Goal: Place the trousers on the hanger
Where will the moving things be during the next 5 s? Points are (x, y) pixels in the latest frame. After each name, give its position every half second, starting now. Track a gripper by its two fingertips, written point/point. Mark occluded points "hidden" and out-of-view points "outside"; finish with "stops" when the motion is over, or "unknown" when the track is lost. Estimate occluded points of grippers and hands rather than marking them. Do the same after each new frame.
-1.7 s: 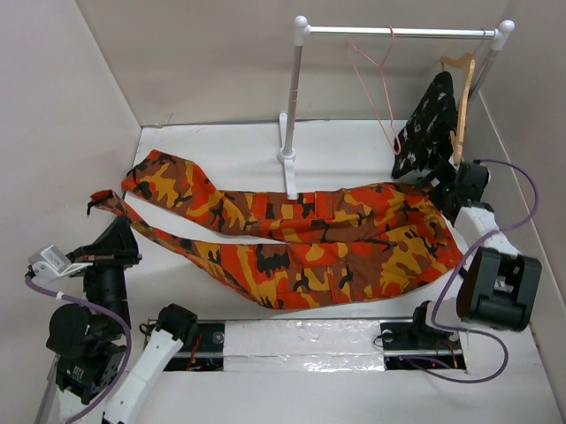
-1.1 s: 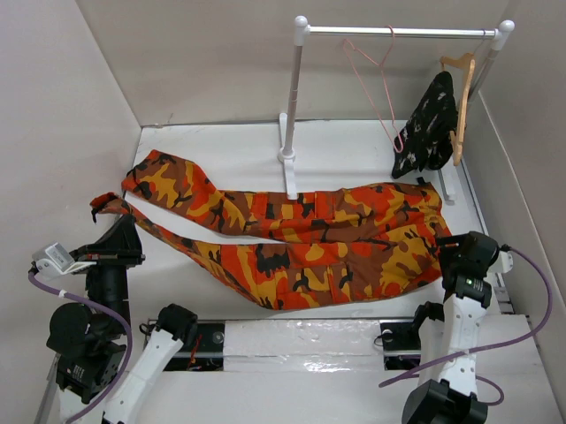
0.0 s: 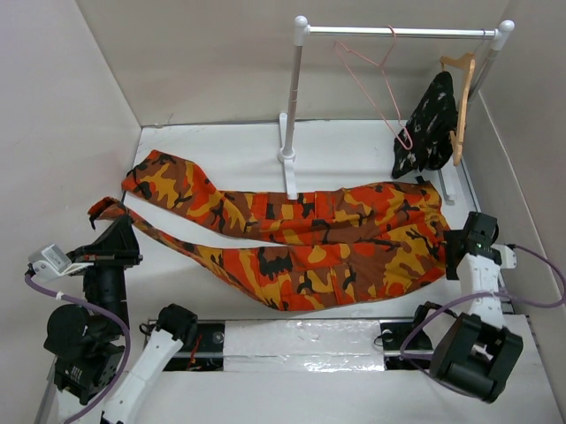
orange camouflage trousers: (302, 235) (302, 235) (301, 230) (304, 237) (305, 240) (300, 230) (301, 224) stops
robot's left gripper: (124, 213)/(127, 211) (123, 213)/(125, 212) (123, 209)/(125, 208) (105, 204)/(107, 203) (164, 196)/(166, 194) (108, 200)/(109, 197) (106, 173)/(108, 171) (121, 171)/(123, 170) (122, 147)/(136, 135) (135, 187)/(141, 182) (133, 202)/(143, 192)
robot's right gripper: (448, 243)/(450, 269) (439, 259)/(439, 274) (451, 246)/(451, 246) (477, 236)/(477, 236) (466, 229)/(466, 229) (457, 224)/(457, 224) (453, 202)/(453, 202) (442, 188)/(442, 188) (437, 170)/(442, 177) (423, 201)/(429, 211) (411, 219)/(411, 219)

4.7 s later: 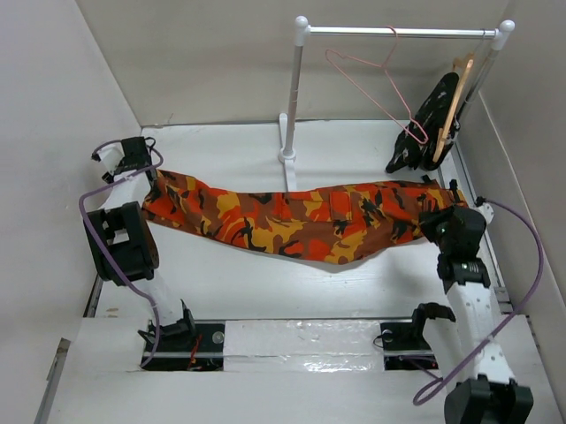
orange camouflage trousers: (301, 221) (301, 221) (301, 221) (301, 221) (301, 221) (301, 221) (302, 220) (304, 221) (306, 232) (303, 243) (303, 243)
robot's left gripper: (126, 196)/(133, 189) (138, 203)/(146, 195) (141, 205)/(145, 200) (134, 190)/(135, 188) (132, 213)/(139, 205) (130, 219)/(144, 203) (136, 213)/(148, 200) (144, 203)/(146, 201) (128, 230)/(129, 228) (143, 219)/(155, 201) (242, 192)/(256, 185)
robot's right gripper: (421, 212)/(421, 212) (402, 224)/(402, 224) (398, 226)/(398, 226) (393, 229)/(393, 229) (390, 229)/(390, 229) (395, 227)/(406, 235) (401, 241)/(408, 252) (418, 231)/(418, 231) (441, 232)/(441, 232) (438, 238)/(446, 266) (454, 243)/(458, 271)

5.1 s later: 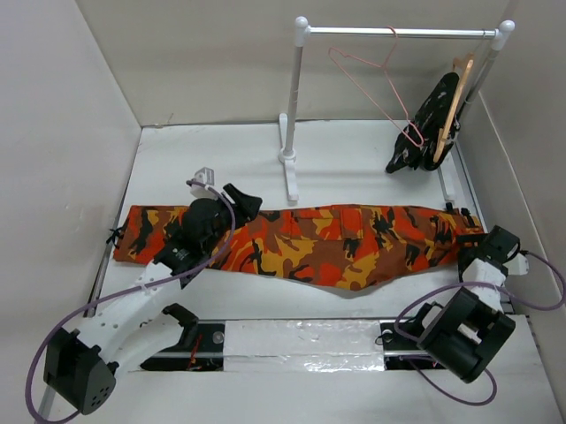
orange camouflage trousers: (303, 243) (305, 243) (280, 244) (267, 240) (281, 230) (282, 231) (265, 238) (236, 248) stops
robot's left gripper: (246, 205)/(259, 199) (254, 220)/(264, 218) (255, 224)/(257, 224) (271, 246)/(274, 246) (312, 259)/(314, 260) (323, 243)/(336, 245) (194, 201)/(200, 197) (168, 215)/(173, 210) (256, 227)/(265, 225) (281, 216)/(283, 216) (272, 214)/(284, 216)
robot's right gripper: (460, 243)/(462, 271) (463, 241)/(463, 244) (371, 235)/(372, 235) (339, 201)/(340, 201) (362, 156)/(363, 156) (345, 159)/(347, 159) (236, 165)/(237, 165) (201, 249)/(220, 240) (313, 208)/(313, 208) (402, 117)/(421, 122) (388, 121)/(392, 122)

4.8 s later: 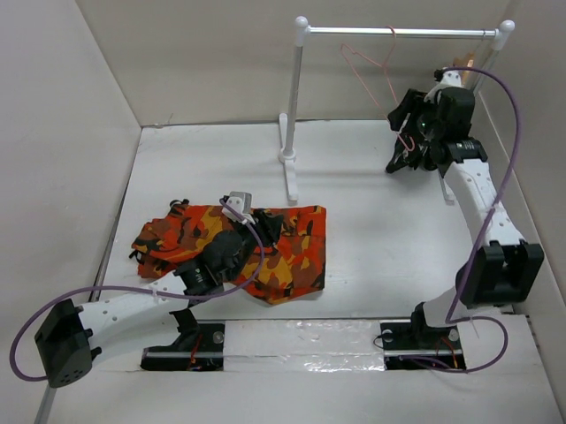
orange camouflage trousers: (236, 248) (236, 248) (236, 248) (236, 248) (236, 248) (236, 248) (236, 248) (236, 248) (236, 248) (248, 247) (278, 243)
pink wire hanger: (380, 86) (388, 82) (393, 109) (372, 183) (360, 210) (357, 213) (345, 227) (329, 250) (325, 254) (312, 254) (289, 257)
robot's left gripper: (271, 213)/(282, 215) (274, 217)/(285, 219) (271, 217)/(288, 220) (314, 201)/(331, 206) (356, 185)/(373, 192) (363, 181)/(367, 182) (346, 194)/(349, 195) (328, 226)/(331, 226) (315, 228)/(317, 227) (303, 229)/(306, 229) (278, 232)/(280, 231)
robot's right gripper: (390, 114)/(408, 117) (383, 116)/(383, 116) (388, 146)/(388, 146) (360, 233)/(360, 233) (360, 237)/(360, 237) (359, 236)/(359, 236) (348, 240)/(365, 241) (351, 239)/(351, 239) (317, 253)/(329, 252) (318, 258)/(318, 258) (363, 239)/(363, 239)

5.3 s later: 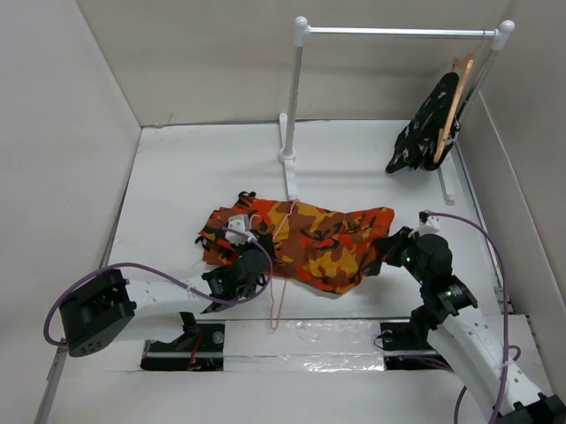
orange camouflage trousers: (296, 241) (297, 241) (301, 237) (310, 226) (315, 222) (314, 219) (332, 180) (349, 141) (343, 125) (364, 129) (356, 128)
pink wire hanger: (277, 258) (282, 255) (288, 241) (295, 223) (300, 218) (306, 210) (325, 156) (345, 103) (346, 98) (358, 90) (352, 91)
robot's left gripper: (267, 233)/(270, 232) (278, 229)/(281, 229) (282, 205)/(285, 205) (291, 186)/(294, 186) (300, 185)/(303, 185) (299, 160)/(325, 164) (247, 179)/(271, 181) (252, 206)/(277, 208) stops
robot's right gripper: (374, 241)/(374, 241) (370, 242)/(370, 242) (361, 218)/(376, 217) (299, 236)/(308, 231) (281, 231)/(283, 230) (288, 217)/(288, 217) (316, 148)/(316, 148) (328, 105)/(328, 105) (333, 94)/(333, 94) (347, 96)/(347, 96) (356, 90)/(373, 99)

